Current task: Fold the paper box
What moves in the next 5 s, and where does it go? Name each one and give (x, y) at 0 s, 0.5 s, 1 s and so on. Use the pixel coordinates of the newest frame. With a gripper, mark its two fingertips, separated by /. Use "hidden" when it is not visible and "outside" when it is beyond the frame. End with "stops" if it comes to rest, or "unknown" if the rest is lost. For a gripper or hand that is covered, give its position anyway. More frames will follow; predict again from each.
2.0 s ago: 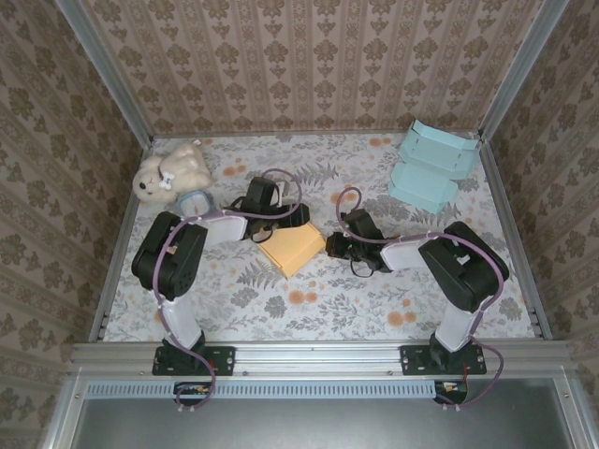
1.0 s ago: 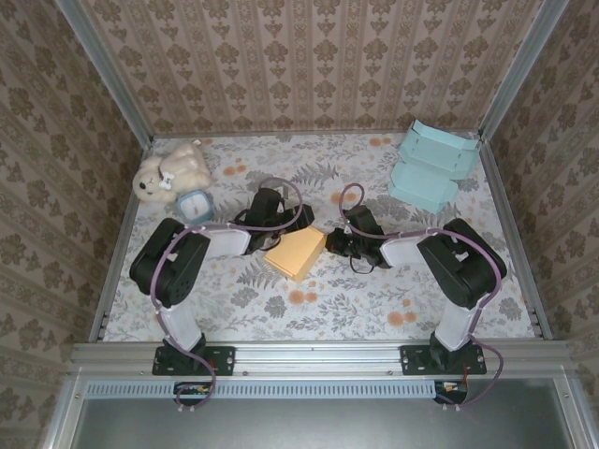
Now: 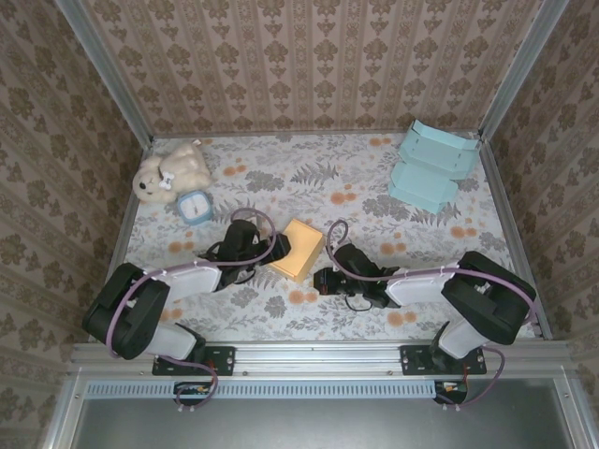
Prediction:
orange paper box: (295, 251) (296, 250) (298, 249) (295, 247) (295, 247) (295, 247) (296, 246) (292, 233) (285, 216) (277, 206) (265, 206)
robot's left gripper: (264, 250)/(286, 243) (270, 255)/(292, 250) (274, 261)/(298, 257) (267, 251)/(292, 246) (247, 241)/(271, 231) (254, 264)/(277, 256) (264, 271)/(284, 259) (275, 263)/(293, 252) (265, 232)/(281, 221) (240, 196)/(255, 184) (226, 204)/(241, 190)
robot's right gripper: (314, 280)/(314, 280) (307, 284)/(307, 284) (306, 282)/(307, 282) (302, 278)/(302, 278) (307, 253)/(316, 252) (317, 222)/(335, 218) (306, 223)/(322, 218) (305, 231)/(317, 226) (309, 222)/(319, 221) (285, 199)/(295, 200) (270, 202)/(281, 203)

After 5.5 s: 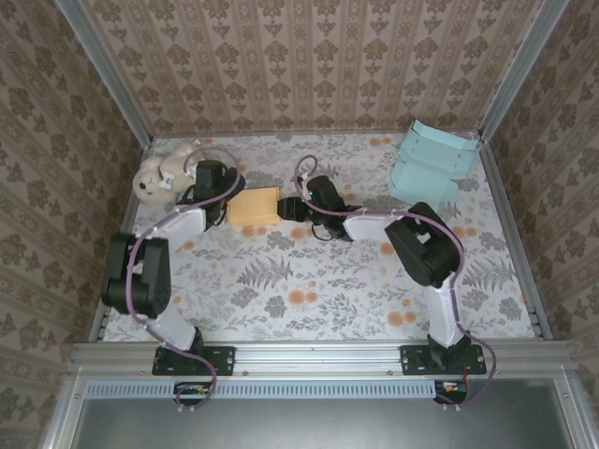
light blue paper box: (432, 167) (432, 167) (432, 167) (432, 167) (432, 167) (432, 167) (432, 167) (433, 166) (435, 164) (434, 166) (367, 149)
robot's left gripper: (215, 193)/(235, 178) (247, 214)/(273, 211) (272, 231)/(297, 239) (280, 237)/(304, 248) (297, 244)/(318, 262) (286, 238)/(310, 257) (287, 239)/(310, 257) (287, 239)/(310, 257) (289, 241)/(311, 260) (290, 241)/(313, 259) (254, 232)/(283, 238)
robot's right gripper: (279, 206)/(292, 205) (352, 167)/(370, 168) (445, 169)/(463, 177) (451, 184)/(464, 193) (449, 186)/(460, 194) (450, 188)/(459, 196) (447, 189)/(456, 195) (447, 196)/(456, 204) (444, 194)/(450, 202) (446, 193)/(446, 193) (390, 176)/(390, 176)

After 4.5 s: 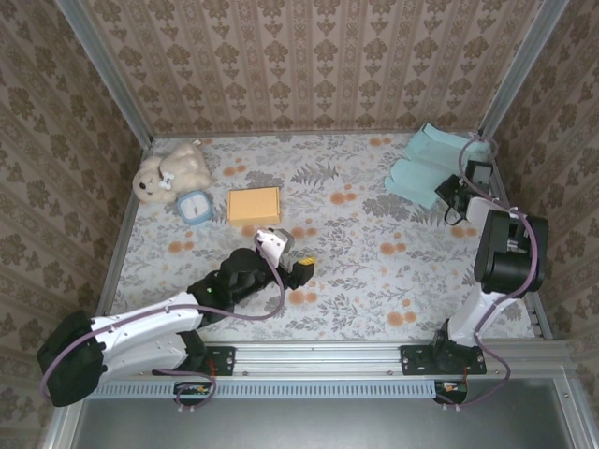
light blue paper box: (433, 166) (362, 148) (344, 229) (340, 249) (340, 251) (339, 250) (332, 245) (320, 236) stops
robot's left gripper: (290, 240)/(313, 258) (251, 232)/(279, 237) (245, 239)/(273, 239) (264, 231)/(291, 229) (296, 208)/(320, 210) (306, 214)/(307, 214) (297, 203)/(297, 203) (276, 206)/(276, 206) stops
robot's right gripper: (445, 189)/(445, 189) (387, 180)/(387, 181) (371, 254)/(372, 254) (375, 261)/(384, 263) (375, 261)/(385, 263) (373, 262)/(383, 264) (366, 243)/(382, 241) (344, 196)/(353, 179) (349, 194)/(353, 176) (348, 195)/(349, 181) (351, 201)/(351, 192)

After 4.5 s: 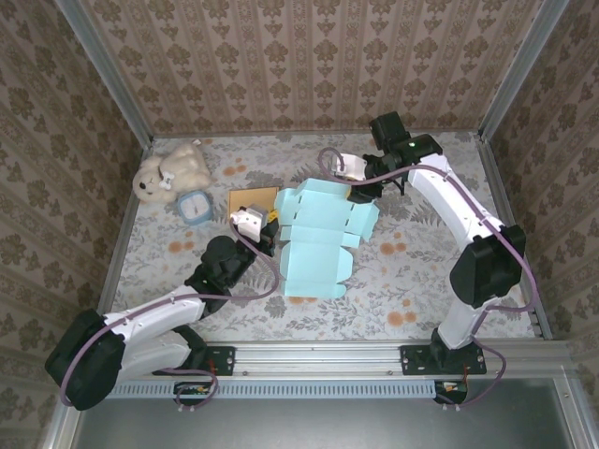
light blue paper box: (320, 237) (322, 239) (323, 242) (331, 242) (332, 244) (330, 244) (329, 244) (333, 250) stops
robot's left gripper: (275, 211)/(275, 211) (275, 211)/(275, 211) (274, 212)/(275, 212) (272, 219)/(276, 220) (318, 221)/(319, 222) (294, 202)/(294, 202) (297, 197)/(297, 197) (310, 198)/(310, 198) (296, 224)/(296, 224) (287, 233)/(287, 233) (289, 236)/(289, 236)
robot's right gripper: (348, 195)/(350, 182) (350, 200)/(351, 191) (352, 200)/(352, 200) (358, 203)/(358, 202) (359, 207)/(359, 206) (357, 208)/(357, 207) (353, 208)/(353, 208) (356, 212)/(356, 212) stops

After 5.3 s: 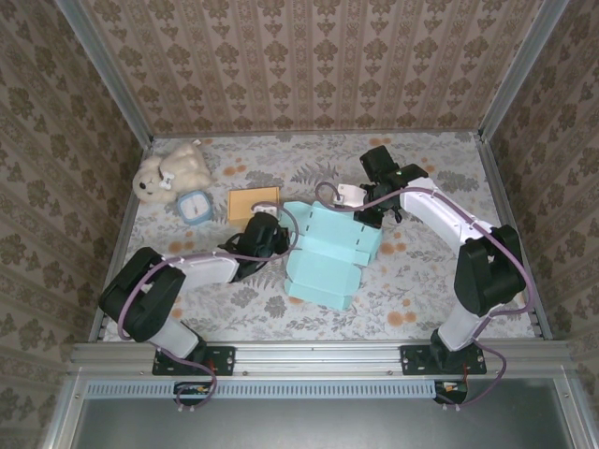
robot's left gripper: (284, 233)/(284, 233) (303, 235)/(303, 235) (313, 236)/(313, 236) (268, 227)/(271, 228) (260, 238)/(266, 239) (270, 239)/(275, 240) (277, 240)/(282, 241) (281, 241)/(286, 243) (284, 240)/(288, 242) (288, 242)/(291, 243) (294, 245)/(294, 245)
robot's right gripper: (356, 216)/(356, 216) (356, 215)/(356, 215) (354, 216)/(354, 216) (345, 210)/(345, 210) (343, 215)/(343, 214) (342, 213)/(342, 213) (339, 210)/(339, 209) (334, 214)/(334, 214) stops

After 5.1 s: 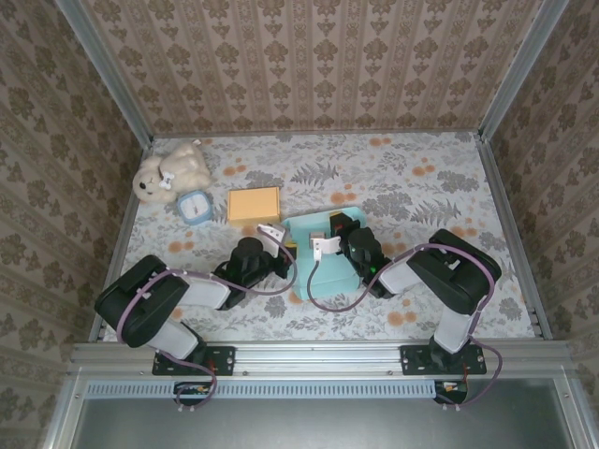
robot's left gripper: (296, 246)/(296, 246) (270, 233)/(274, 234) (269, 239)/(274, 241) (277, 236)/(282, 240) (281, 239)/(286, 243) (284, 241)/(289, 244) (292, 237)/(297, 240) (293, 232)/(300, 235) (293, 226)/(301, 228) (295, 219)/(300, 220) (290, 217)/(292, 218)

